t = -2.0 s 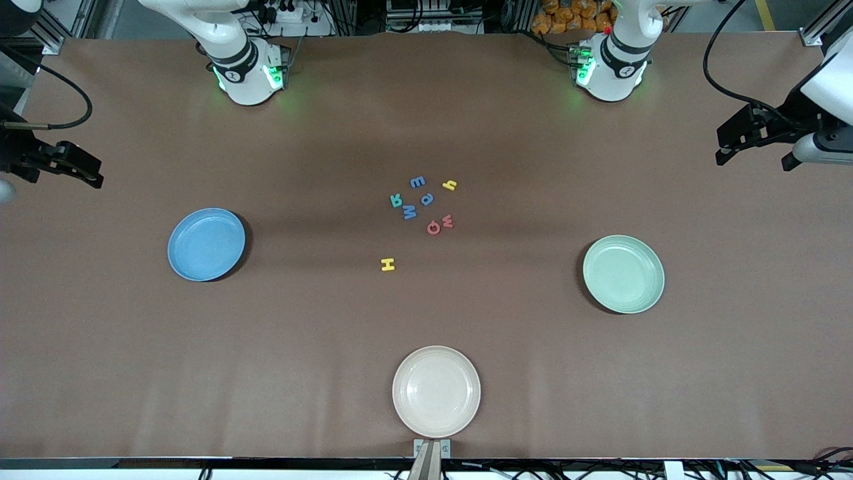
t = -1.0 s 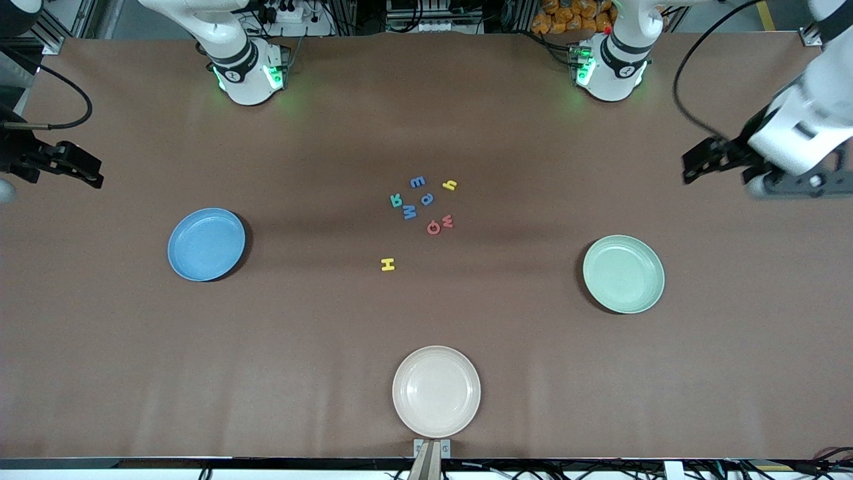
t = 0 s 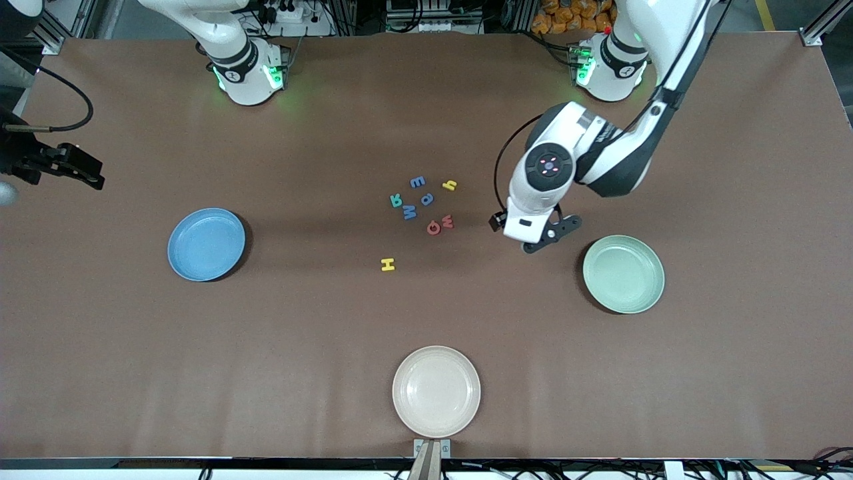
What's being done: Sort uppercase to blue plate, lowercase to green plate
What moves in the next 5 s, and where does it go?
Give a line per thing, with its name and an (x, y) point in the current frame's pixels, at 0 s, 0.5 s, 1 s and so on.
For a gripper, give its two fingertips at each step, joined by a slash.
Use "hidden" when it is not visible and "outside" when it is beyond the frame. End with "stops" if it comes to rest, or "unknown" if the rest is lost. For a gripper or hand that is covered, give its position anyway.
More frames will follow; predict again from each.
robot's left gripper: (503, 225)/(535, 206) (476, 221)/(502, 197) (451, 218)/(472, 192) (445, 205)/(464, 180) (443, 200)/(462, 176) (442, 198)/(460, 174) (443, 198)/(461, 174) (441, 196)/(459, 172) (442, 197)/(460, 173) (443, 196)/(457, 178) (447, 193)/(453, 185)
robot's right gripper: (41, 179)/(100, 184) (64, 184)/(118, 187) (115, 195)/(165, 196) (216, 200)/(262, 203) (298, 221)/(338, 226) (348, 245)/(382, 251) (362, 254)/(395, 260) (370, 258)/(398, 262) (375, 262)/(396, 265) (378, 264)/(393, 267) (374, 267)/(387, 269)

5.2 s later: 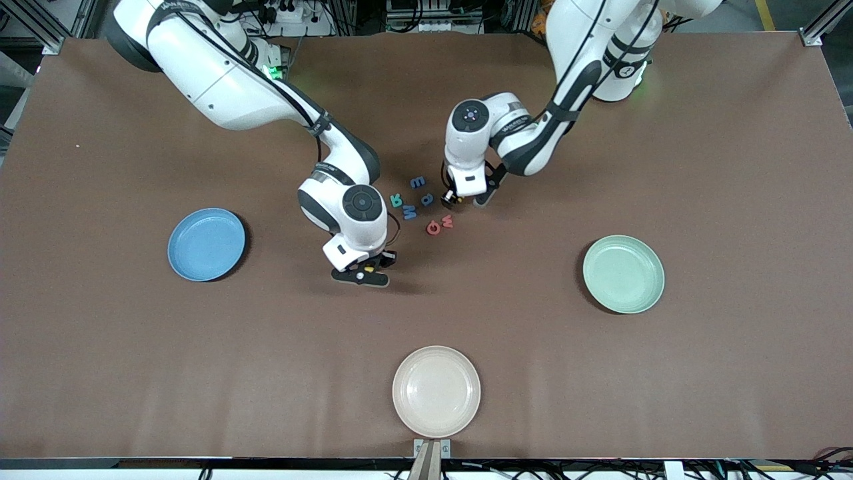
yellow letter H: (377, 268) hidden hidden hidden hidden hidden hidden hidden hidden (215, 249) (215, 249)
yellow letter k: hidden (540, 240) (566, 246) (607, 256) (631, 263) (621, 265) stops
robot's left gripper: (454, 202)/(461, 194) (503, 233)/(508, 223) (617, 268)/(620, 256) (641, 268)/(645, 257) (630, 269)/(636, 253) (617, 274)/(629, 243) (583, 267)/(597, 237) (507, 231)/(526, 204) (463, 213)/(487, 190) (461, 241)/(474, 210) (453, 245)/(455, 212)
robot's right gripper: (361, 266)/(373, 268) (322, 256)/(336, 256) (295, 241)/(309, 240) (275, 227)/(290, 226) (229, 234)/(244, 231) (201, 247)/(215, 242) (196, 246)/(220, 237) (211, 241)/(236, 233) (245, 232)/(271, 229) (289, 219)/(314, 219) (328, 205)/(353, 204)

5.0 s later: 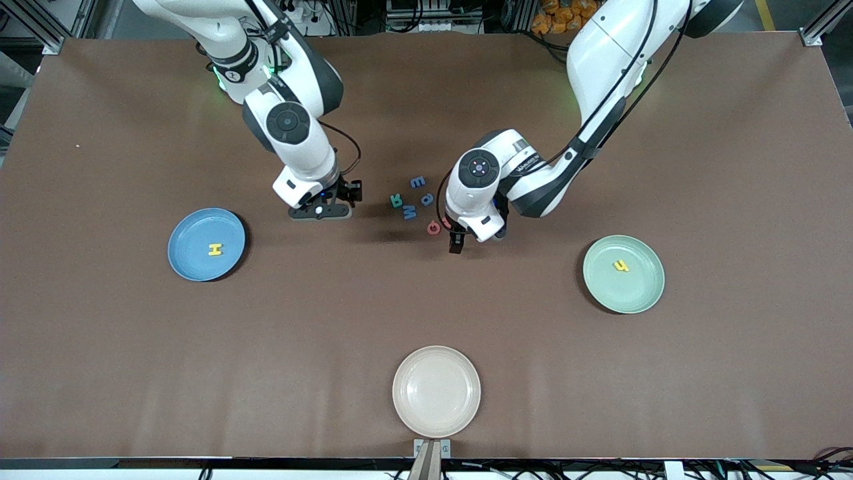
robot's right gripper: (327, 205)/(352, 204) (357, 203)/(382, 200) (374, 209)/(398, 204) (380, 209)/(402, 203) (385, 208)/(400, 205) (388, 208)/(397, 205) (372, 216)/(382, 213) (317, 237)/(327, 233) (238, 246)/(248, 240) (196, 239)/(205, 232) (188, 249)/(210, 230)

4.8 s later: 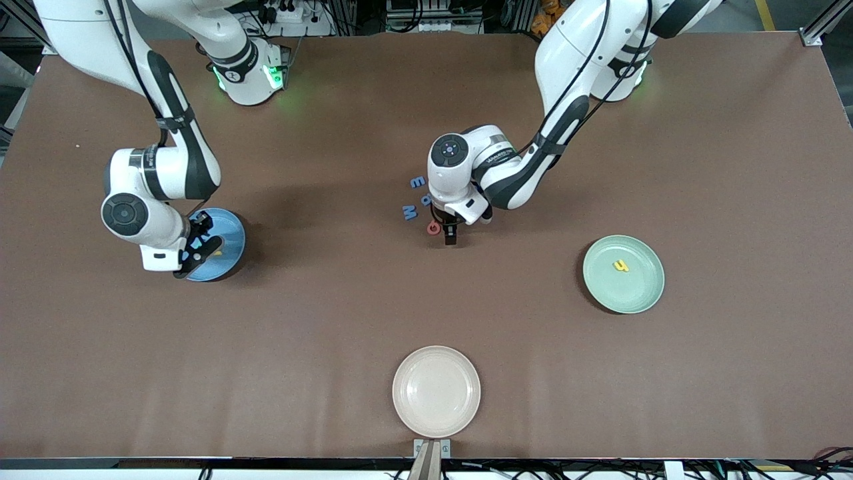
red letter w: hidden hidden (503, 269) (532, 273) (577, 280) (617, 286) stops
robot's left gripper: (450, 240)/(447, 213) (450, 236)/(449, 223) (475, 259)/(472, 246) (566, 292)/(560, 278) (624, 295)/(618, 281) (623, 298)/(611, 266) (604, 296)/(594, 261) (584, 292)/(577, 257) (568, 288)/(562, 252) (562, 286)/(557, 251) (558, 284)/(553, 249)
robot's right gripper: (189, 246)/(203, 234) (196, 246)/(219, 229) (223, 243)/(250, 231) (290, 216)/(320, 212) (359, 182)/(388, 182) (370, 201)/(398, 203) (388, 210)/(413, 208) (396, 212)/(420, 208) (398, 215)/(416, 212) stops

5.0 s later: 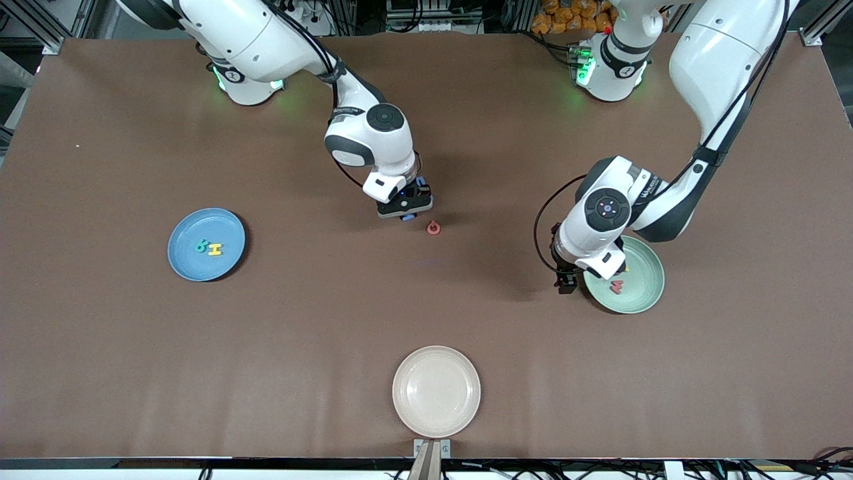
blue letter M: (407, 215) (386, 232) hidden hidden hidden (228, 240) (228, 240) hidden (227, 241) stops
robot's left gripper: (558, 284)/(553, 249) (542, 278)/(539, 243) (498, 254)/(498, 221) (434, 221)/(434, 189) (417, 201)/(417, 170) (417, 200)/(417, 170) (416, 194)/(417, 164) (417, 195)/(417, 165) (417, 197)/(419, 168) (417, 196)/(418, 170) (418, 192)/(418, 183)
robot's right gripper: (401, 218)/(413, 215) (378, 234)/(391, 231) (351, 240)/(364, 236) (284, 256)/(297, 250) (222, 248)/(234, 241) (213, 241)/(227, 232) (210, 245)/(235, 230) (234, 245)/(259, 233) (287, 231)/(313, 221) (294, 230)/(321, 220) (321, 222)/(348, 213)

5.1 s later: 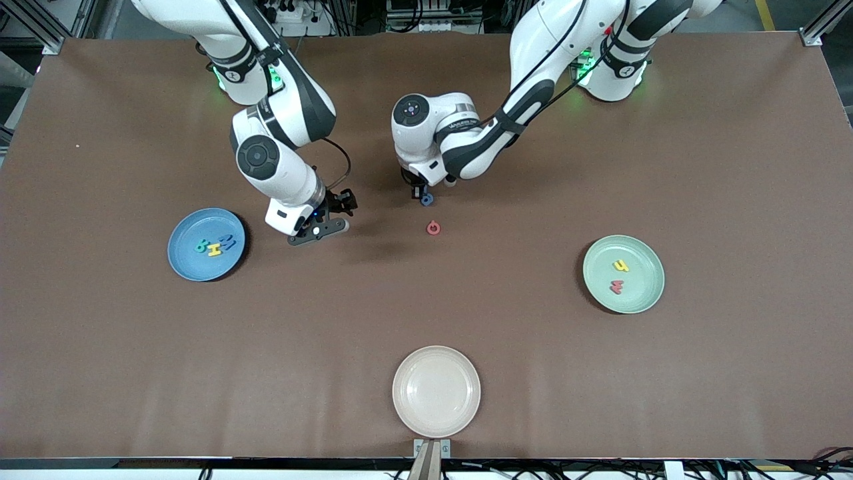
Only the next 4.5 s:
blue lowercase letter m: hidden hidden (565, 284) (608, 287) (608, 282) (604, 279) stops
blue letter g: (426, 199) (439, 215) (439, 215) (439, 215) hidden hidden hidden hidden (439, 215) (439, 215)
robot's left gripper: (420, 194)/(420, 185) (462, 237)/(460, 228) (553, 284)/(547, 275) (618, 296)/(611, 287) (627, 289)/(617, 276) (633, 293)/(610, 262) (626, 292)/(604, 261) (615, 291)/(594, 259) (608, 290)/(588, 258) (597, 288)/(578, 255)
robot's right gripper: (322, 222)/(349, 213) (347, 221)/(374, 212) (371, 221)/(398, 217) (397, 220)/(423, 223) (415, 224)/(439, 229) (419, 229)/(441, 235) (421, 230)/(436, 234) (422, 230)/(434, 234) (416, 234)/(429, 237) (388, 242)/(401, 242)

